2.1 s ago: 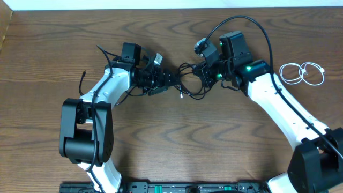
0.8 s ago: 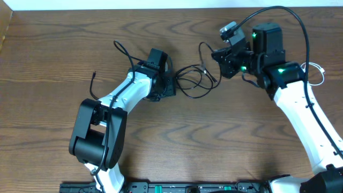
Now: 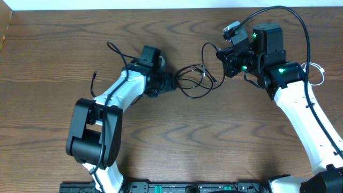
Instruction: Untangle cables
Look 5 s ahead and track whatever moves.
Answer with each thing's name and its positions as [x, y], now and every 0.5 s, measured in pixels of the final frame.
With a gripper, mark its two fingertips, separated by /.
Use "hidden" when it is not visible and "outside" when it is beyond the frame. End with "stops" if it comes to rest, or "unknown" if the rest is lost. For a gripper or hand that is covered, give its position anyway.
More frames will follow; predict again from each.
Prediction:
long black cable: [160, 79] [161, 80] [161, 80] [161, 78] [159, 73] [158, 68] [155, 68] [152, 70] [150, 73] [150, 74] [140, 78]
short black cable: [195, 80] [195, 80] [196, 80] [194, 81] [190, 83] [185, 85] [184, 85] stops
robot's left gripper: [163, 89]/[176, 85] [168, 75]/[180, 69] [173, 81]/[184, 75] [173, 82]/[174, 82] [154, 69]/[155, 68] [154, 62]/[154, 61] [149, 61]/[149, 60] [142, 65]/[143, 64] [137, 76]/[138, 75] [135, 77]/[135, 76] [120, 81]/[120, 81]
robot's right gripper: [217, 54]/[217, 54] [217, 54]/[217, 54] [217, 54]/[217, 54] [219, 55]/[219, 55] [224, 54]/[224, 54] [225, 54]/[225, 54] [224, 55]/[224, 55] [221, 61]/[221, 61] [220, 64]/[220, 64] [221, 65]/[221, 65] [233, 62]/[233, 62]

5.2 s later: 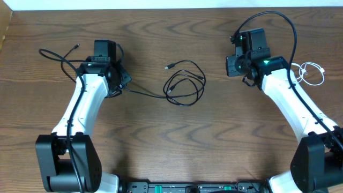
robot's left gripper: [119, 83]/[120, 82] [120, 84]/[121, 83] [123, 95]/[124, 94] [123, 95]/[124, 94] [123, 92]/[125, 90] [115, 95]/[134, 80] stops
robot's right gripper: [232, 62]/[232, 62] [220, 63]/[225, 62] [201, 76]/[208, 74] [189, 92]/[191, 91] [187, 89]/[191, 87] [171, 91]/[182, 86] [166, 85]/[169, 84] [162, 89]/[163, 89] [163, 95]/[165, 94] [168, 91]/[169, 90] [169, 97]/[170, 96]

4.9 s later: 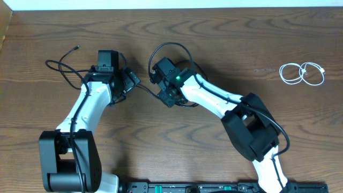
long black cable: [136, 80] [138, 79] [143, 78] stops
short black cable: [183, 88] [186, 87] [192, 84] [192, 84] [191, 78] [190, 75] [187, 74] [183, 72] [181, 92] [182, 105] [182, 105]
robot's right gripper: [168, 97]/[169, 95] [177, 99]/[177, 99] [181, 94]/[185, 90] [182, 94]/[184, 92] [183, 93]/[183, 93] [179, 64]/[179, 64] [183, 55]/[183, 55] [188, 36]/[188, 36] [202, 7]/[202, 7] [203, 31]/[208, 26] [197, 63]/[201, 62]

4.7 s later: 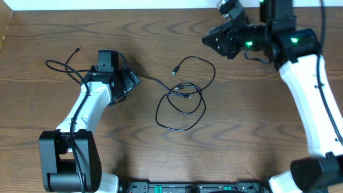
short black cable: [182, 105] [182, 105] [182, 105] [182, 105] [182, 104] [182, 102] [185, 98] [185, 97] [185, 96] [185, 93] [185, 92]
robot's right gripper: [203, 42]/[209, 37] [194, 74]/[194, 74] [174, 98]/[182, 95] [162, 117]/[171, 111] [173, 134]/[182, 120] [179, 127]/[179, 126] [178, 117]/[180, 114] [167, 122]/[171, 111] [174, 115]/[175, 114] [173, 106]/[173, 106] [178, 96]/[178, 96]

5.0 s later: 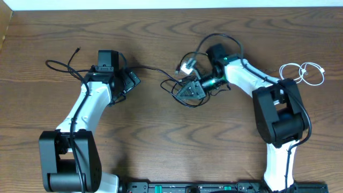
short black cable: [185, 92] [185, 95] [185, 96] [187, 97] [194, 97] [200, 91] [220, 76] [225, 75] stops
robot's right gripper: [177, 97]/[177, 97] [192, 82]/[193, 82] [206, 88]/[212, 88] [209, 99]/[213, 99] [218, 95]/[221, 94] [219, 87]/[219, 87] [225, 34]/[225, 34] [225, 35]/[243, 28] [224, 61]/[238, 57] [219, 44]/[230, 42] [222, 43]/[232, 48]

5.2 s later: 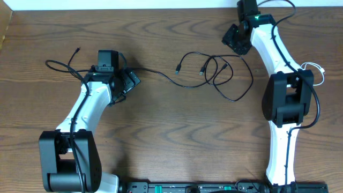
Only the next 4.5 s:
short black cable: [226, 75] [226, 75] [227, 74] [225, 63] [215, 55] [200, 63] [189, 70] stops
robot's right gripper: [225, 43]/[233, 49] [230, 52]/[233, 59] [231, 56]/[231, 56] [225, 50]/[225, 50] [214, 16]/[214, 16] outside [194, 2]/outside [172, 43]/[180, 36] [158, 62]/[167, 56] [149, 73]/[158, 66]

